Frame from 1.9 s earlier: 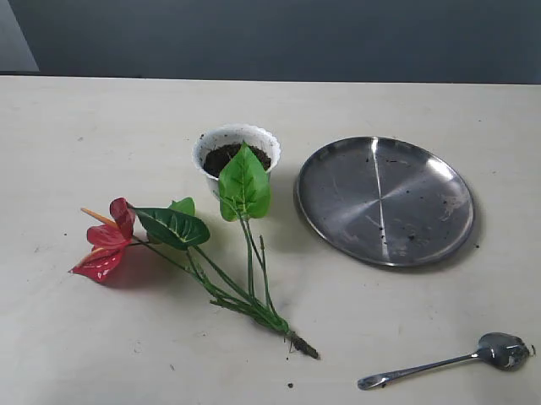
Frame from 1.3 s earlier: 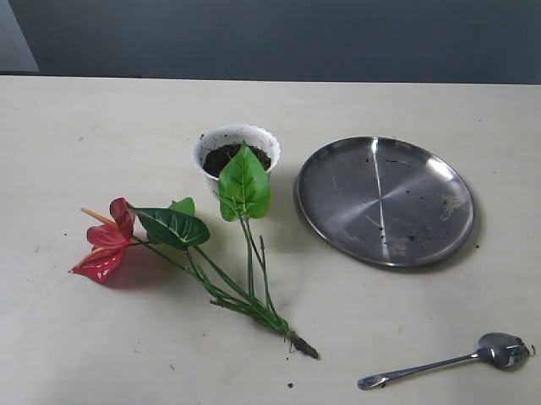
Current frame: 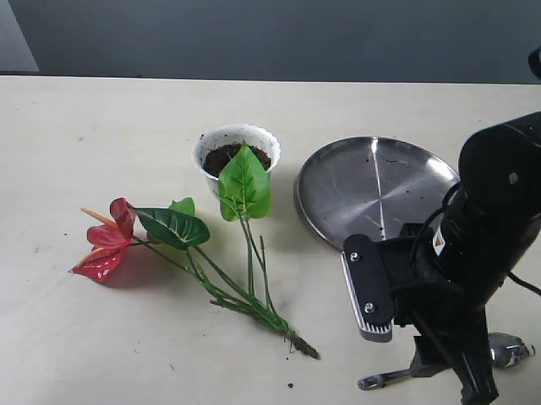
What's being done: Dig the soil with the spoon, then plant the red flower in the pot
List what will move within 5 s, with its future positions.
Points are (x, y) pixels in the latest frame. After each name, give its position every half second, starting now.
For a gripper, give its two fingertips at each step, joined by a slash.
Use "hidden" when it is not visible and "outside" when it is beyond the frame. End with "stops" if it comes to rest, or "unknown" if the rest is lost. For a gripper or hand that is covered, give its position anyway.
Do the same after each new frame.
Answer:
metal spoon: (450, 361) (450, 361) (450, 361) (447, 355) (440, 342) (369, 192) (290, 62) (228, 62) (231, 106) (227, 59) (234, 103)
robot's right gripper: (422, 379)/(403, 326) (411, 376)/(396, 324) (423, 397)/(406, 348) (414, 371)/(408, 355) (419, 360)/(417, 354) (349, 227)/(350, 221) (310, 4)/(315, 2) (225, 36)/(230, 35) (229, 95)/(232, 94) (223, 32)/(228, 31) (229, 97)/(233, 96)

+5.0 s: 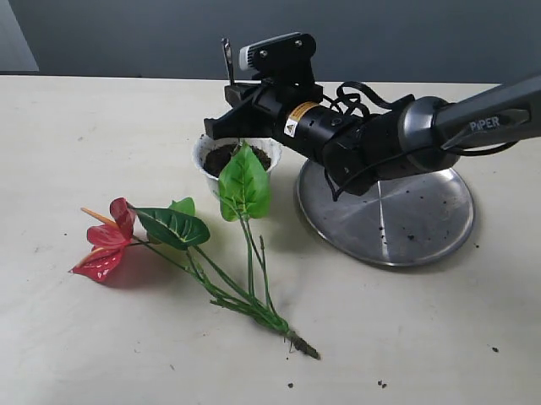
metal spoon: (234, 103) (230, 78) (234, 91) (244, 56) (396, 114) (396, 188) (394, 193) stops
robot's right gripper: (229, 97)/(233, 96) (223, 34)/(227, 32) (229, 97)/(233, 96) (224, 29)/(228, 28) (371, 93)/(374, 90) (372, 171)/(374, 168) (364, 179)/(370, 172) (343, 184)/(354, 178) (293, 214)/(304, 208) (209, 305)/(231, 270) (176, 290)/(199, 252)

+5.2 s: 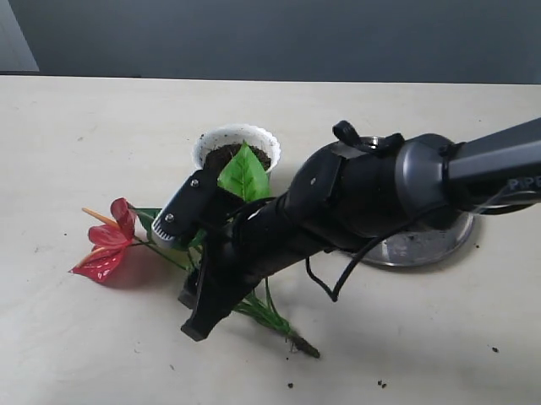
red flower with green leaves: (194, 246) (191, 246) (142, 110) (230, 4) (272, 19) (251, 38) (239, 51) (229, 62) (221, 65) (200, 69) (189, 72)
robot's right gripper: (180, 301)/(201, 265) (187, 299)/(189, 295) (157, 145)/(161, 141) outside (251, 35)/(254, 35) (227, 59)/(230, 59) (200, 89)/(203, 89) (238, 111)/(241, 111) (243, 118)/(246, 118) (228, 131)/(230, 131) (226, 131)/(229, 131)

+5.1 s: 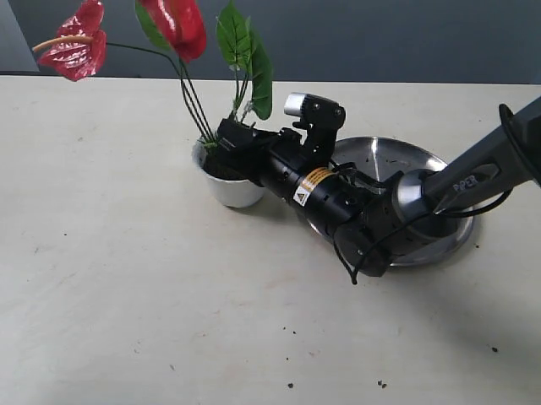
robot's right gripper: (221, 134)/(223, 134) (215, 138)/(218, 138) (199, 145)/(221, 145) (196, 113)/(235, 115) (296, 67)/(301, 65) (477, 112)/(479, 111) (507, 196)/(508, 196) (536, 244)/(537, 244) outside outside outside

